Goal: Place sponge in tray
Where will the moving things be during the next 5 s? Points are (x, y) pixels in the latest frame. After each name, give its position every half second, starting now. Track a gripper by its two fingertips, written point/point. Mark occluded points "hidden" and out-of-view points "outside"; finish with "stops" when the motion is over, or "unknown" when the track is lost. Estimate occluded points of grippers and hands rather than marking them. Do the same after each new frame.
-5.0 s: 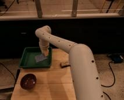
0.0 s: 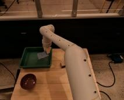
robot gripper: (46, 53)/(48, 54) (47, 53)/(48, 54) (47, 53)/(48, 53) (47, 52)/(49, 53) (47, 52)/(49, 53) (48, 52)/(49, 53) (48, 52)/(49, 53) stops

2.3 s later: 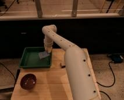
blue-grey sponge: (44, 55) (44, 55) (44, 55) (45, 54) (45, 54) (45, 54) (45, 54) (45, 54) (45, 54) (45, 53) (46, 53)
robot gripper: (47, 52)/(49, 53) (48, 52)/(49, 53) (48, 52)/(49, 53) (48, 52)/(50, 53) (48, 52)/(50, 52) (48, 52)/(50, 52) (49, 52)/(50, 52) (49, 51)/(50, 52) (47, 51)/(50, 52) (43, 48)/(52, 52) (42, 47)/(53, 52)

